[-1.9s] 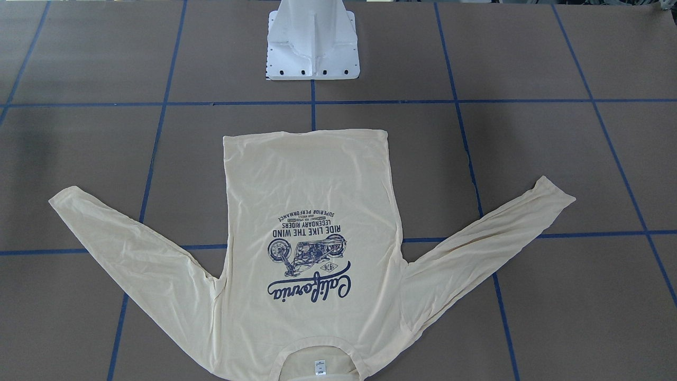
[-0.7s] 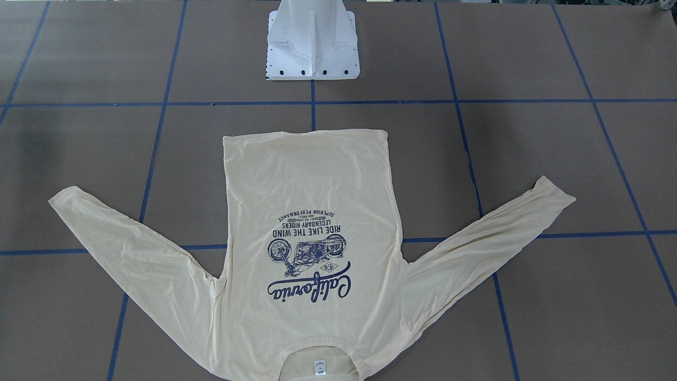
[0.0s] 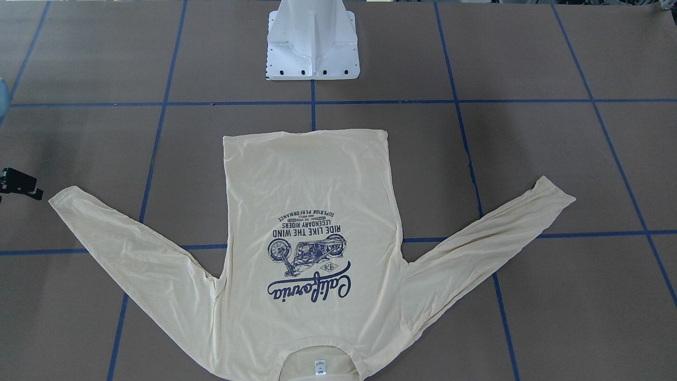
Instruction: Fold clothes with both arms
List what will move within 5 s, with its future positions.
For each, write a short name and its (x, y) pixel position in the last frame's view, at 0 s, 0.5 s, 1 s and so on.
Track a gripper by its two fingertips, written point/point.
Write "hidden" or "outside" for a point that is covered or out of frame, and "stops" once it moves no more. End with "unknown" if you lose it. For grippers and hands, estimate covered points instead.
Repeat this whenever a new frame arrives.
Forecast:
cream long-sleeved printed shirt: (309, 261) (309, 261) (309, 261) (309, 261) (309, 261) (309, 261) (309, 261) (311, 262) (315, 263) (321, 263) (328, 262)
robot's right gripper: (41, 196)/(3, 201) (68, 201)/(35, 202) (67, 203)/(35, 203) (66, 203)/(37, 202) (67, 202)/(45, 201) (61, 201)/(56, 201) (61, 195)/(61, 195) (76, 186)/(75, 186) (147, 195)/(147, 195) (230, 203)/(230, 203) (300, 202)/(299, 202)

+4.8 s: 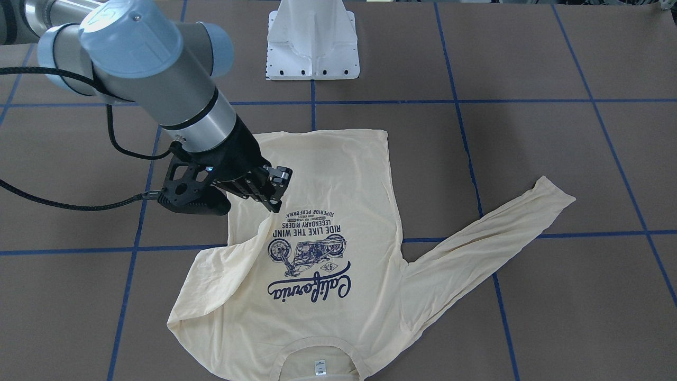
robot's left gripper: outside outside outside outside outside outside/(661, 158) (638, 185)/(602, 173) (610, 194)/(580, 181) (591, 201)/(564, 189) (582, 205)/(561, 195) (574, 204)/(563, 199)
robot's right gripper: (275, 208)/(275, 208) (341, 190)/(341, 190) (370, 171)/(370, 171) (384, 181)/(380, 181) (432, 189)/(398, 191) (402, 209)/(355, 207) (269, 207)/(229, 201) (172, 200)/(136, 195) (137, 203)/(102, 196) stops

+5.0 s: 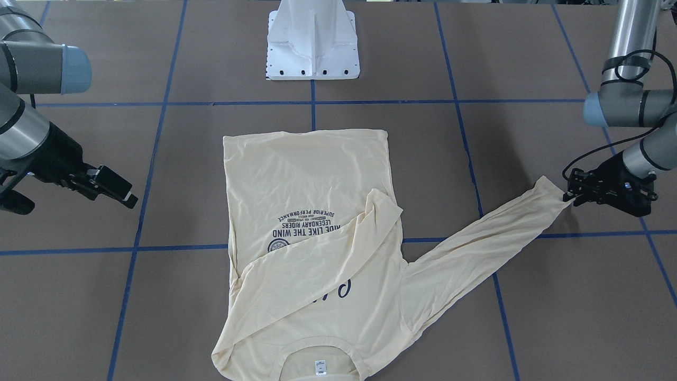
cream long-sleeved printed shirt: (338, 257) (336, 258) (333, 259) (330, 260) (325, 261) (319, 261) stops
robot's left gripper: (575, 204)/(562, 199) (566, 201)/(566, 201) (547, 201)/(547, 201) (489, 223)/(489, 223) (402, 243)/(402, 243) (279, 253)/(279, 253) (242, 258)/(242, 258) (225, 253)/(225, 253) (235, 253)/(211, 250) (281, 229)/(233, 219) (359, 198)/(320, 188)
robot's right gripper: (134, 204)/(99, 197) (133, 201)/(98, 195) (110, 202)/(75, 195) (69, 208)/(31, 203) (42, 211)/(3, 206) (37, 213)/outside (30, 216)/outside (29, 217)/outside (30, 218)/outside (59, 207)/(23, 200) (153, 174)/(123, 161)

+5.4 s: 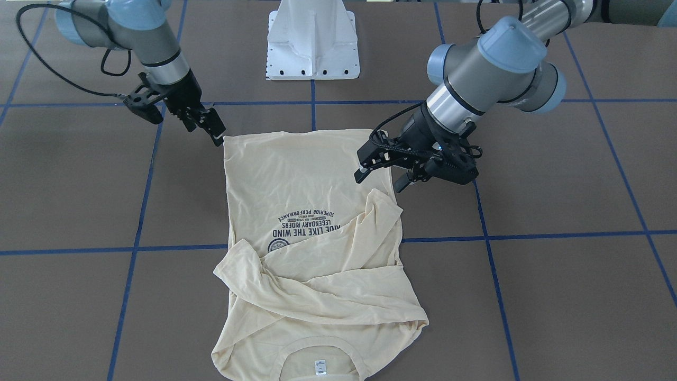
robot's left gripper: (394, 190)/(358, 181) (401, 190)/(365, 182) (401, 190)/(365, 182) (400, 190)/(365, 182) (400, 191)/(365, 182) (400, 191)/(364, 182) (399, 190)/(363, 182) (400, 177)/(368, 175) (388, 148)/(363, 150) (391, 135)/(368, 137) (386, 130)/(367, 133)
robot's right gripper: (220, 144)/(195, 131) (241, 127)/(220, 116) (238, 134)/(217, 122) (237, 141)/(216, 129) (238, 144)/(219, 133) (235, 145)/(221, 136) (228, 140)/(228, 140) (222, 127)/(222, 127) (222, 119)/(222, 119) stops

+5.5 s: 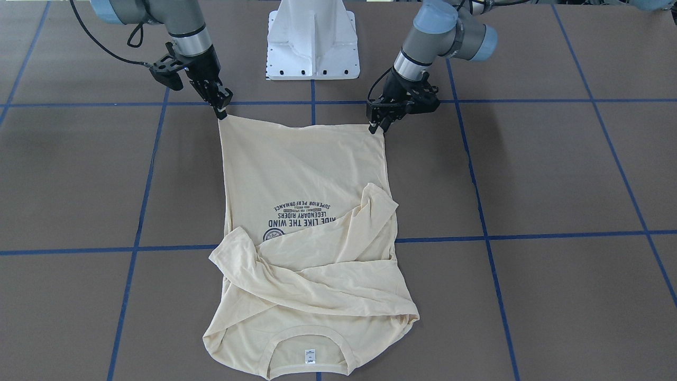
cream long-sleeved printed shirt: (308, 252) (309, 233) (310, 214) (311, 215) (313, 226) (314, 239) (315, 251) (316, 256) stops
robot's left gripper: (382, 132)/(370, 133) (377, 129)/(376, 129) (386, 91)/(385, 91) (384, 83)/(384, 83) (400, 137)/(400, 137) (415, 178)/(415, 179) (419, 213)/(419, 213) (421, 257)/(421, 257) (426, 277)/(425, 277) (427, 286)/(426, 286) (431, 285)/(424, 289)
robot's right gripper: (223, 118)/(223, 118) (223, 118)/(222, 118) (215, 99)/(215, 99) (204, 91)/(204, 91) (213, 148)/(213, 148) (199, 202)/(199, 201) (200, 249)/(200, 249) (211, 284)/(211, 284) (219, 296)/(219, 296) (222, 300)/(222, 300) (228, 303)/(223, 299)

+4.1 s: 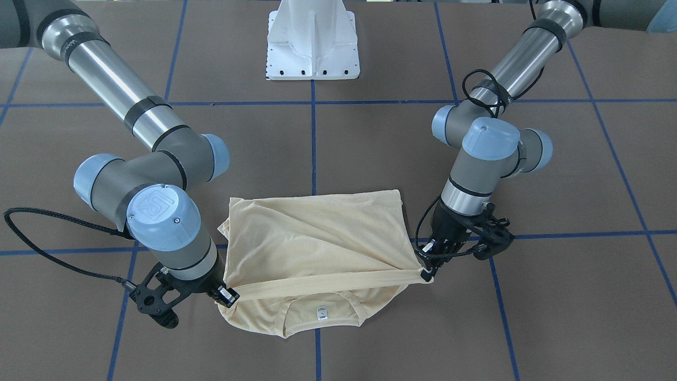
cream long-sleeved printed shirt: (317, 260) (317, 260) (316, 260) (316, 260) (316, 260) (316, 260) (316, 260) (316, 260) (314, 259) (309, 255) (305, 252)
robot's right gripper: (220, 297)/(220, 296) (223, 300)/(223, 300) (231, 305)/(222, 298) (233, 301)/(205, 279) (207, 245)/(185, 227) (238, 212)/(215, 202) (249, 202)/(227, 194) (241, 200)/(236, 198) (237, 200)/(237, 200) (232, 198)/(232, 198) (222, 178)/(222, 178)

